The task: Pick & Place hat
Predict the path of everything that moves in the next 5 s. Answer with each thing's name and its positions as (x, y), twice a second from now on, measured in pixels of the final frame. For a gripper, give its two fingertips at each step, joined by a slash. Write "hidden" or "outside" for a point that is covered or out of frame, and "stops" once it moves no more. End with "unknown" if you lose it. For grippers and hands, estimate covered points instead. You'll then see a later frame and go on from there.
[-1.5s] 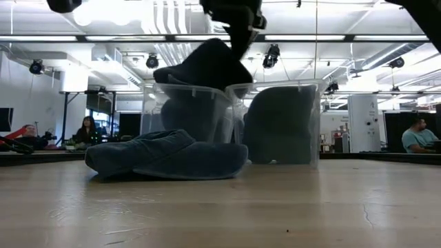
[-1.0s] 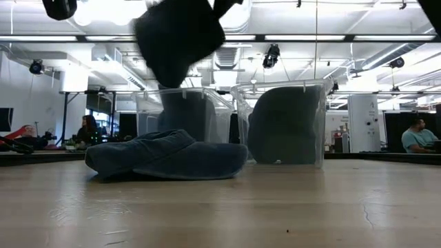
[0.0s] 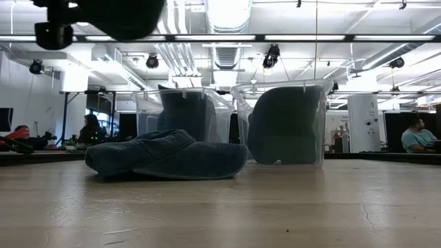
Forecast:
dark navy cap: (118, 0) (153, 30) (188, 59) (207, 82) (201, 95) (195, 106) (194, 107) (194, 107) (197, 102) (201, 94) (208, 89)
slate blue cap: (186, 125) (185, 128) (184, 130) (184, 132) (185, 134) (185, 135) (185, 135) (185, 135) (186, 135) (188, 135) (185, 137)
robot's left gripper: (113, 28)/(115, 19) outside outside (109, 15)/(111, 10) (109, 21)/(113, 16) (109, 24)/(113, 19) (109, 24)/(113, 19) (113, 28)/(116, 23) (116, 33)/(119, 28) (116, 34)/(119, 30) (112, 78)/(116, 79)
robot's right gripper: outside outside (232, 19)/(232, 18) (241, 59)/(241, 59) (234, 79)/(234, 79) (220, 84)/(220, 80) (210, 70)/(211, 71) (232, 63)/(226, 61) (226, 93)/(221, 89) (227, 80)/(227, 80) (221, 66)/(221, 66)

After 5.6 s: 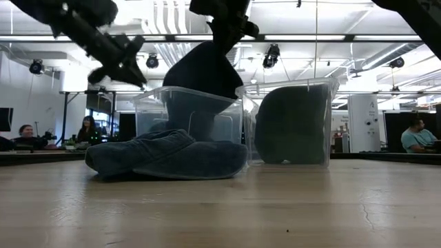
dark navy cap: (203, 85) (212, 94) (221, 102) (220, 86) (210, 69) (206, 74) (218, 87) (233, 105) (243, 111) (251, 115) (256, 115)
slate blue cap: (181, 137) (200, 139) (219, 140) (225, 141) (223, 141) (223, 141) (223, 141) (228, 141) (240, 142) (246, 143) (250, 143)
dark green cap: (291, 125) (304, 126) (317, 127) (326, 127) (327, 127) (327, 127) (327, 127) (331, 127) (341, 127) (349, 126) (354, 126)
clear plastic bin: (188, 126) (204, 126) (219, 126) (229, 126) (230, 126) (230, 126) (230, 126) (234, 126) (245, 126) (253, 125) (259, 124)
clear plastic bin: (287, 123) (304, 122) (320, 122) (330, 122) (332, 122) (332, 122) (332, 122) (336, 122) (347, 121) (356, 121) (361, 121)
robot's left gripper: (141, 84)/(145, 82) (159, 113)/(162, 109) (173, 102)/(174, 98) (183, 104)/(184, 99) (176, 69)/(177, 65) (190, 83)/(192, 79) (175, 82)/(177, 79) (173, 76)/(175, 74) (173, 78)/(175, 75) stops
robot's right gripper: (216, 60)/(216, 60) (228, 57)/(228, 57) (234, 78)/(235, 78) (234, 73)/(234, 73) (233, 58)/(233, 58) (230, 50)/(230, 50) (241, 80)/(241, 80) (245, 80)/(245, 80) (254, 97)/(254, 97) (257, 102)/(257, 102) (258, 102)/(261, 103)

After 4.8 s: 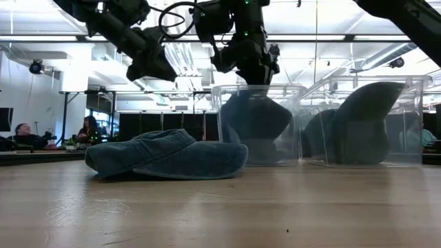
blue denim cap: (166, 156) (166, 156) (166, 156) (165, 156) (164, 156) (163, 156) (163, 156) (163, 156) (163, 156) (166, 133) (169, 109)
clear plastic bin: (360, 121) (362, 121) (362, 121) (365, 121) (369, 121) stops
robot's left gripper: (174, 79)/(176, 77) (172, 82)/(174, 79) (172, 82)/(174, 79) (172, 82)/(174, 79) (169, 84)/(171, 82) (144, 103)/(143, 99) (117, 138)/(113, 133) (81, 175)/(79, 173) (120, 159)/(117, 156) (117, 197)/(113, 195) (156, 180)/(153, 178)
robot's right gripper: (261, 107)/(262, 107) (258, 83)/(263, 89) (239, 75)/(246, 77) (242, 131)/(246, 132) (243, 100)/(246, 101) (245, 38)/(251, 43) (289, 55)/(297, 61) (254, 115)/(268, 125) (268, 154)/(284, 165) (243, 145)/(257, 159) (215, 113)/(222, 126)

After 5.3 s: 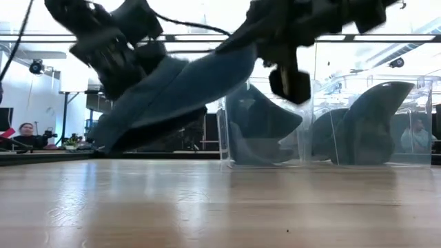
dark navy cap: (260, 115) (260, 115) (268, 116) (278, 115) (277, 112) (280, 112) (291, 111) stops
blue denim cap: (171, 95) (224, 61) (261, 58) (265, 74) (260, 62) (268, 65) (273, 43) (241, 31) (229, 19) (219, 12) (223, 14)
slate blue cap: (256, 145) (256, 145) (259, 144) (262, 143) (259, 143) (262, 142) (274, 142) stops
dark green cap: (362, 126) (362, 126) (370, 126) (383, 126) stops
clear plastic bin: (265, 122) (265, 122) (270, 121) (276, 119) (274, 118) (277, 118) (293, 119) stops
clear plastic bin: (370, 121) (370, 121) (378, 121) (391, 121) stops
robot's left gripper: (158, 130)/(155, 125) outside (146, 1)/outside (153, 23)/(154, 16) (154, 21)/(155, 15) (173, 37)/(175, 32) (207, 30)/(209, 25) (194, 39)/(196, 35) (200, 24)/(201, 19) (232, 21)/(232, 13) outside
robot's right gripper: (218, 55)/(218, 55) outside (284, 67)/(284, 67) (283, 67)/(283, 67) (268, 41)/(268, 41) (289, 59)/(289, 59) (300, 29)/(300, 29) outside outside outside outside

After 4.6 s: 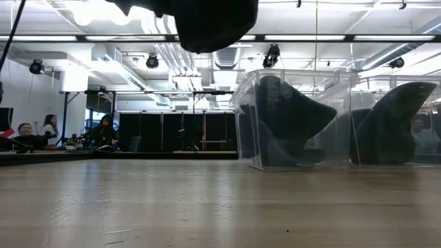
dark navy cap: (291, 111) (291, 111) (291, 111) (284, 113) (277, 115) (277, 115) (296, 112) (304, 112) (303, 112) (303, 112) (297, 112)
blue denim cap: (217, 10) (224, 15) (263, 45) (273, 54) (282, 62) (297, 73) (304, 78) (284, 65) (261, 44) (267, 51) (278, 67)
slate blue cap: (274, 142) (274, 142) (274, 142) (273, 142) (272, 142) (274, 142) (284, 141) (284, 141) (283, 141) (283, 141) (278, 141)
dark green cap: (383, 126) (383, 126) (383, 126) (386, 126) (388, 126) (391, 125) (396, 124) stops
clear plastic bin: (293, 119) (293, 119) (293, 119) (284, 120) (275, 120) (276, 120) (297, 117) (303, 117) (302, 117) (302, 117) (297, 117)
clear plastic bin: (391, 121) (391, 121) (391, 121) (392, 121) (393, 121) (395, 121) stops
robot's left gripper: (238, 16)/(238, 9) outside outside (193, 14)/(194, 10) (206, 64)/(207, 62) (215, 95)/(217, 94) (236, 84)/(237, 81) (247, 81)/(249, 77) (229, 45)/(231, 42) (222, 63)/(224, 61) (201, 89)/(203, 86)
robot's right gripper: outside outside (307, 36)/(307, 36) (330, 85)/(330, 85) (318, 70)/(318, 70) (313, 72)/(314, 72) (313, 68)/(313, 68) (301, 55)/(301, 55) (286, 24)/(286, 24) (292, 37)/(291, 37) (311, 60)/(311, 60)

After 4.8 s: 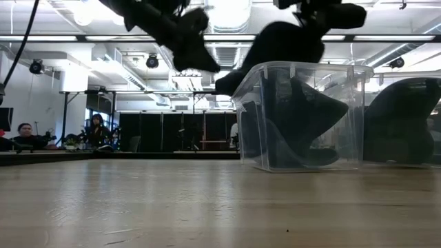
dark navy cap: (303, 112) (289, 112) (268, 113) (253, 113) (258, 111) (261, 111) stops
blue denim cap: (277, 63) (280, 73) (266, 82) (241, 74) (236, 55) (230, 42) (217, 30) (224, 33) (245, 43) (268, 68) (266, 70)
slate blue cap: (283, 141) (271, 142) (251, 142) (231, 141) (234, 141) (240, 141) (245, 141) stops
clear plastic bin: (302, 117) (290, 116) (268, 115) (247, 116) (252, 118) (257, 119) (262, 120) stops
clear plastic bin: (400, 120) (395, 120) (392, 120) stops
robot's left gripper: (219, 71)/(220, 68) (216, 82)/(217, 78) (210, 89)/(212, 85) (191, 71)/(193, 67) (177, 57)/(178, 54) (178, 58)/(180, 56) (196, 50)/(196, 45) (224, 37)/(224, 31) (208, 37)/(209, 34) (201, 45)/(202, 42) (199, 61)/(200, 58)
robot's right gripper: (303, 53)/(303, 53) (315, 69)/(315, 69) (270, 71)/(270, 71) (253, 77)/(253, 77) (264, 41)/(264, 41) outside outside (263, 2)/(263, 2) (286, 11)/(286, 11) (296, 54)/(295, 54) (294, 59)/(294, 59)

